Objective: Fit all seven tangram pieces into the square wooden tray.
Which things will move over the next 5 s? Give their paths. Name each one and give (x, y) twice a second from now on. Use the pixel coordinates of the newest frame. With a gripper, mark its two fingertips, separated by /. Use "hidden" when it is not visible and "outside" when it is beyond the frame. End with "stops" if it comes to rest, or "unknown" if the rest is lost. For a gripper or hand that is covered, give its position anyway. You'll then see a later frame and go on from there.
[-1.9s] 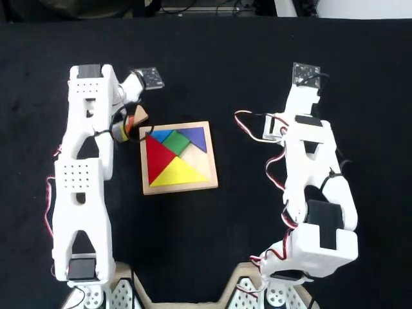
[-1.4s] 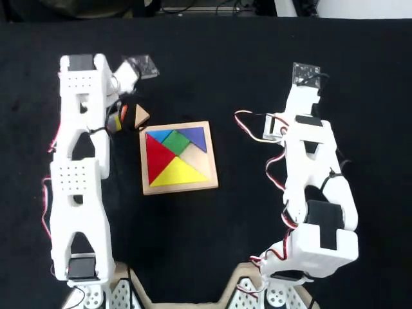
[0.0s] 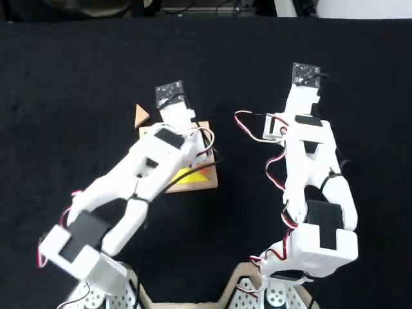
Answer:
left gripper: (192, 161)/(209, 158) (191, 160)/(211, 156) (191, 159)/(213, 154) (188, 156)/(213, 151) (159, 138)/(186, 134) (123, 114)/(150, 112) (125, 109)/(151, 107) (135, 112)/(162, 111) (137, 116)/(165, 120) stops

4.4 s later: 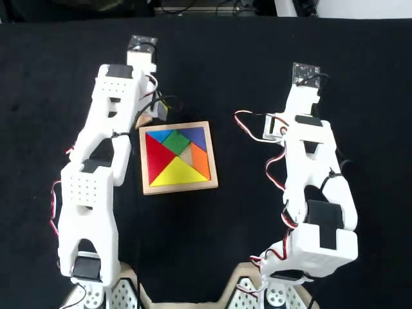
small tan triangle piece: (142, 117) (142, 117) (138, 118) (132, 118) (129, 118) stops
left gripper: (137, 115)/(165, 120) (140, 117)/(167, 122) (128, 118)/(155, 122) (118, 117)/(144, 117) (116, 117)/(142, 116) (117, 118)/(142, 117) (117, 118)/(142, 117) (119, 117)/(140, 115) (120, 117)/(139, 115) (117, 119)/(138, 117) (117, 120)/(140, 118)

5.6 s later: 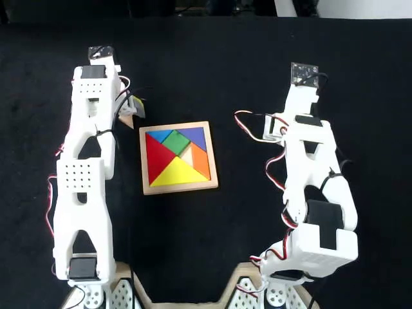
orange parallelogram piece: (200, 161) (200, 161) (200, 161) (200, 161) (200, 161) (200, 161) (208, 158) stops
small tan triangle piece: (127, 118) (128, 118) (126, 119) (140, 128) (165, 141) (184, 153) (194, 153) stops
square wooden tray: (178, 158) (178, 158) (178, 158) (178, 158) (178, 158) (178, 158) (185, 157) stops
large red triangle piece: (158, 158) (158, 158) (158, 158) (158, 158) (158, 158) (158, 158) (165, 158) stops
large yellow triangle piece: (178, 173) (178, 173) (178, 173) (178, 173) (178, 173) (178, 173) (187, 173) stops
left gripper: (119, 120)/(145, 117) (121, 120)/(140, 117) (120, 120)/(137, 118) (133, 128)/(150, 127) (158, 141)/(175, 140) (177, 152)/(193, 150) (187, 154)/(203, 153) (189, 154)/(208, 153) (169, 156)/(192, 153) (165, 156)/(189, 154) (129, 145)/(156, 142)
right gripper: (292, 144)/(282, 142) (292, 144)/(282, 142) (292, 144)/(282, 142) (292, 144)/(282, 142) (292, 144)/(282, 142) (292, 144)/(282, 142) (292, 144)/(282, 142) (292, 144)/(282, 142) (292, 144)/(282, 142) (292, 144)/(282, 142) (280, 145)/(270, 145)

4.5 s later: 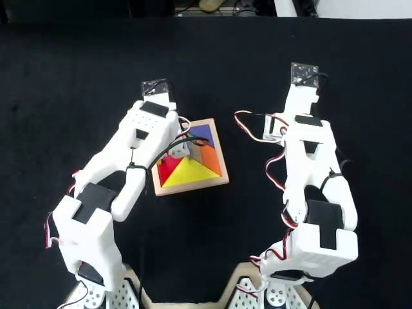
orange parallelogram piece: (210, 158) (210, 158) (210, 158) (209, 158) (204, 159) stops
large yellow triangle piece: (189, 173) (189, 173) (189, 173) (188, 172) (182, 172) stops
left gripper: (165, 156)/(189, 154) (129, 145)/(156, 142) (97, 171)/(119, 167) (71, 192)/(89, 187) (74, 191)/(91, 186) (66, 170)/(82, 165) (53, 142)/(65, 137) (58, 145)/(67, 141) (70, 147)/(75, 145) (78, 180)/(86, 180) (85, 207)/(94, 207)
right gripper: (292, 144)/(282, 142) (280, 145)/(270, 145) (257, 153)/(247, 155) (236, 160)/(227, 163) (237, 155)/(228, 157) (252, 136)/(248, 137) (271, 127)/(278, 125) (300, 138)/(307, 137) (312, 132)/(328, 129) (295, 175)/(297, 173) (281, 209)/(272, 209)

